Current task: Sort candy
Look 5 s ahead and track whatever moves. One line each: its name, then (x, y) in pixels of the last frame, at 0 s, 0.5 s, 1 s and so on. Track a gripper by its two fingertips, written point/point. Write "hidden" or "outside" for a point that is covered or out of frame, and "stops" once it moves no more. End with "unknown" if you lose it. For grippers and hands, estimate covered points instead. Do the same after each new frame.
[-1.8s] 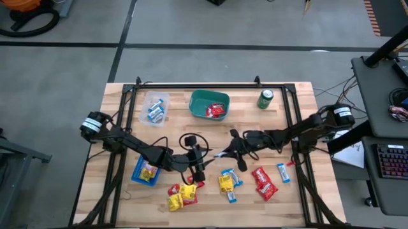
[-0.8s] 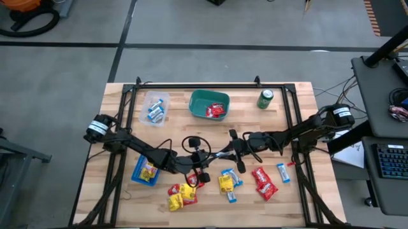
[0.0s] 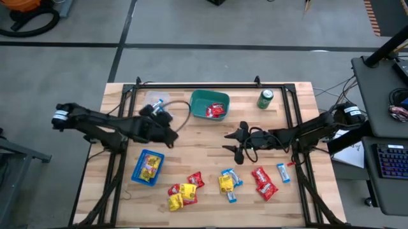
red candy packet: (261, 176) (261, 176) (261, 176) (261, 176) (261, 176) (261, 176) (261, 176) hidden (237, 135) (219, 114) (212, 103)
robot's left gripper: (168, 118)/(169, 118) (152, 104)/(152, 104) (148, 98)/(152, 102) (170, 111)/(174, 115) (186, 129)/(189, 135) (187, 129)/(190, 134) (187, 129)/(190, 134) (187, 129)/(190, 135) (190, 132)/(192, 137) (189, 138)/(192, 143) (188, 144)/(191, 150)
robot's right gripper: (222, 145)/(224, 137) (222, 143)/(224, 136) (222, 136)/(224, 129) (228, 148)/(231, 141) (249, 160)/(254, 154) (258, 178)/(264, 172) (257, 175)/(262, 170) (257, 169)/(257, 169) (242, 143)/(242, 142) (214, 112)/(214, 112) (211, 99)/(211, 99)

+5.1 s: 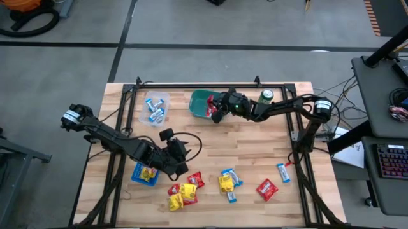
yellow candy packet: (187, 191) (187, 191) (187, 191) (187, 191) (187, 191) (187, 191) (187, 191) (188, 190) (188, 189) (185, 185) (169, 172)
robot's left gripper: (188, 144)/(191, 150) (188, 144)/(191, 150) (188, 145)/(191, 151) (189, 160)/(190, 166) (189, 182)/(189, 188) (189, 187)/(189, 193) (189, 186)/(189, 192) (188, 186)/(188, 192) (188, 189)/(188, 189) (188, 186)/(188, 186) (163, 166)/(163, 166)
robot's right gripper: (210, 100)/(210, 100) (209, 102)/(212, 97) (209, 103)/(213, 96) (219, 135)/(220, 126) (225, 158)/(226, 148) (228, 162)/(228, 152) stops

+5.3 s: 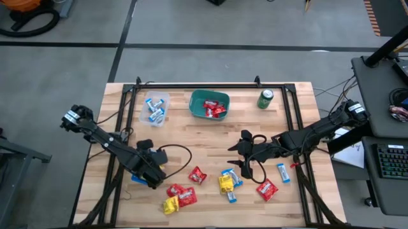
robot's left gripper: (157, 162)/(157, 162) (152, 160)/(152, 160) (150, 158)/(150, 158) (149, 155)/(150, 160) (150, 157)/(150, 158) (151, 156)/(151, 156) (152, 159)/(152, 159) (149, 161)/(149, 161) (150, 162)/(150, 162) (154, 163)/(154, 163) (183, 157)/(183, 157)
robot's right gripper: (228, 161)/(228, 151) (228, 161)/(229, 151) (228, 161)/(228, 151) (228, 161)/(229, 151) (229, 161)/(229, 151) (229, 161)/(230, 151) (229, 161)/(230, 151) (229, 161)/(230, 151) (229, 161)/(230, 151) (229, 161)/(230, 152) (243, 171)/(247, 164)

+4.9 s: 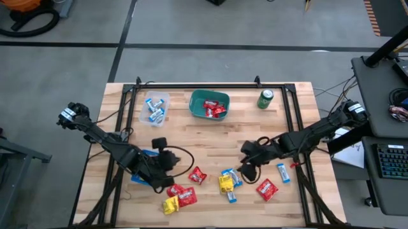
blue and white candy bar: (283, 172) (283, 172) (284, 172) (284, 172) (263, 170) (242, 168) (228, 169) (227, 173) (223, 171) (205, 153) (187, 135)
robot's left gripper: (180, 159)/(180, 159) (186, 152)/(186, 152) (187, 154)/(187, 154) (188, 156)/(188, 156) (196, 172)/(196, 172) (209, 170)/(209, 172) (218, 166)/(220, 174) (227, 172)/(227, 180) (228, 176)/(228, 179) (227, 177)/(227, 178) (188, 134)/(188, 135)
robot's right gripper: (238, 170)/(241, 163) (274, 167)/(280, 160) (281, 174)/(288, 167) (281, 171)/(284, 168) (272, 169)/(273, 168) (237, 161)/(237, 160) (225, 169)/(225, 168) (224, 175)/(224, 174) (224, 175)/(223, 174) (225, 176)/(223, 170) (227, 160)/(229, 150)

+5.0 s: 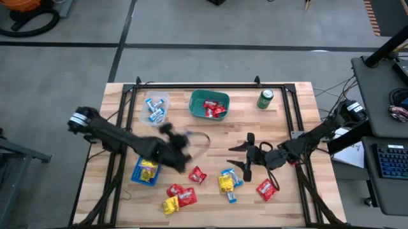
blue and white candy bar: (187, 135) hidden hidden (153, 113) stops
robot's left gripper: (188, 134)/(188, 135) (156, 110)/(157, 110) (154, 108)/(158, 111) (183, 141)/(186, 147) (194, 166)/(195, 172) (196, 169)/(197, 175) (196, 169)/(197, 175) (195, 171)/(195, 172) (197, 176)/(197, 177) stops
robot's right gripper: (227, 160)/(229, 150) (227, 160)/(228, 151) (227, 161)/(228, 151) (231, 169)/(232, 161) (232, 169)/(233, 161) (232, 169)/(233, 161) (231, 166)/(232, 158) (218, 171)/(218, 168) (207, 175)/(207, 175) (203, 176)/(203, 176) (200, 177)/(200, 177)

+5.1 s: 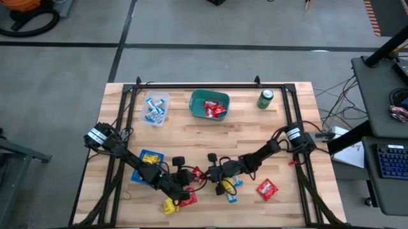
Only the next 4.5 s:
robot's right gripper: (199, 177)/(199, 177) (204, 175)/(204, 175) (201, 177)/(201, 177) (203, 179)/(203, 179) (204, 179)/(204, 179) (210, 176)/(210, 176) (234, 177)/(234, 177) (237, 180)/(237, 180) stops

